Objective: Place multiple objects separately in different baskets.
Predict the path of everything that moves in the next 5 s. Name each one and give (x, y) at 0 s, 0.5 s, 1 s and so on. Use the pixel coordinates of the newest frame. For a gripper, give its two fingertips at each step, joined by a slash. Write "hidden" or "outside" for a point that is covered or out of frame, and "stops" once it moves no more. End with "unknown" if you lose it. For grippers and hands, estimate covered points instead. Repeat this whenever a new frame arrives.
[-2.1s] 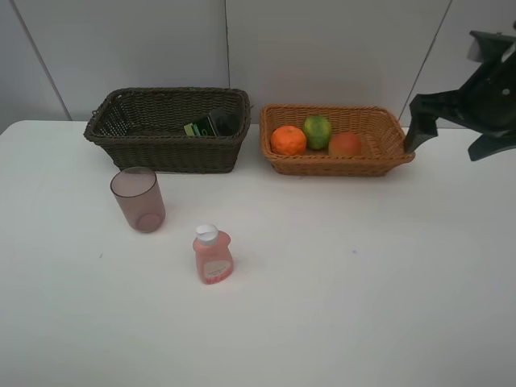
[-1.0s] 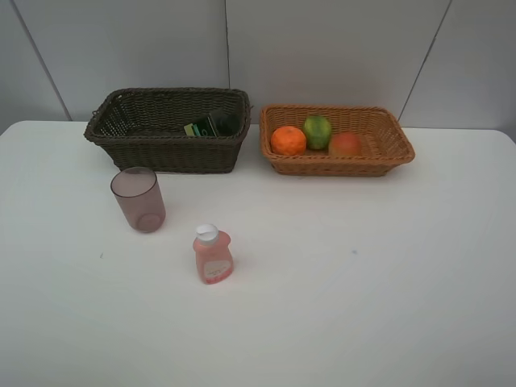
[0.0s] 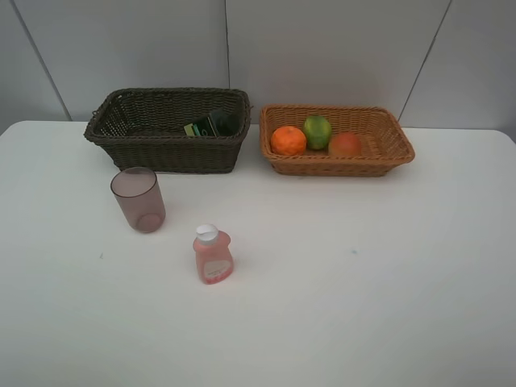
left gripper: outside outside outside outside outside outside outside (19, 198)/(4, 173) (75, 197)/(68, 169) (121, 189)/(120, 164) (138, 192)/(136, 170)

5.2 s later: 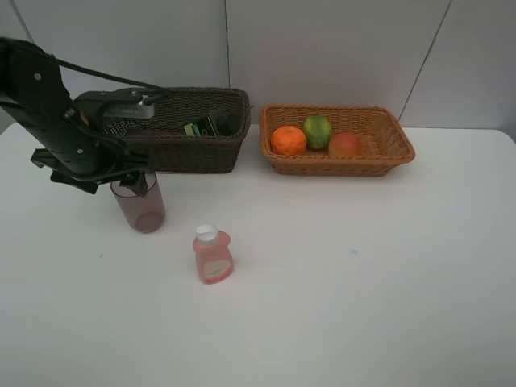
translucent pink cup: (139, 200) (139, 200) (140, 200) (136, 189) (120, 157) (118, 88) (131, 74) (141, 93) (151, 114) (154, 122) (157, 129)
left gripper: (142, 195)/(139, 173) (136, 194)/(140, 179) (130, 194)/(134, 185) (125, 185)/(129, 177) (106, 153)/(110, 145) (100, 84)/(105, 77) (116, 75)/(121, 68) (128, 98)/(133, 91) (138, 120)/(143, 112) (141, 124)/(148, 112) (140, 114)/(148, 102)

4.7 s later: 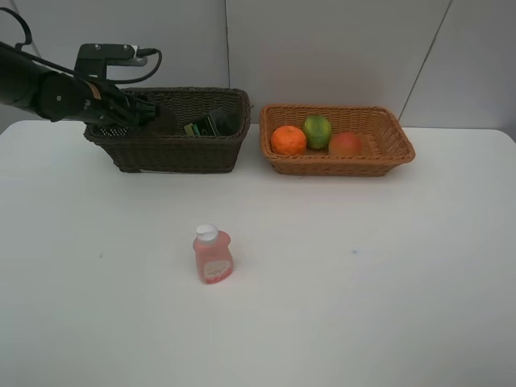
translucent pink cup: (156, 125) (158, 132) (159, 136) (159, 136) hidden hidden hidden hidden hidden (159, 136) (159, 136)
pink bottle with white cap: (213, 255) (213, 255) (213, 255) (213, 255) (213, 255) (213, 255) (212, 255) (211, 254) (212, 248) (193, 190) (159, 112)
left gripper: (143, 126)/(150, 112) (136, 102)/(146, 93) (149, 90)/(163, 86) (176, 205)/(174, 181) (204, 244)/(196, 224) (218, 263)/(202, 244) (225, 273)/(203, 253) (229, 275)/(203, 253) (233, 269)/(204, 247) (209, 199)/(190, 182) (168, 108)/(156, 100)

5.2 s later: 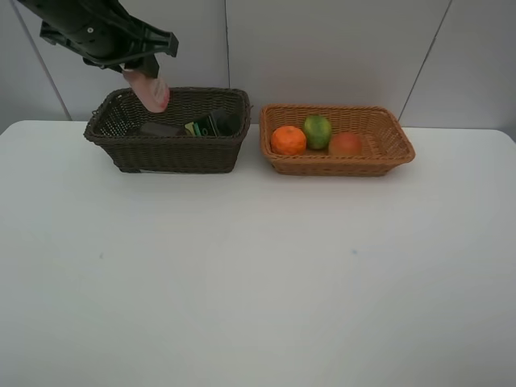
pink bottle with white cap: (144, 85) (116, 87) (127, 119) (134, 122) stops
left gripper: (152, 77)/(139, 73) (122, 80)/(112, 76) (130, 112)/(124, 105) (140, 112)/(143, 99) (119, 93)/(123, 81) (48, 105)/(44, 92) outside outside outside outside outside

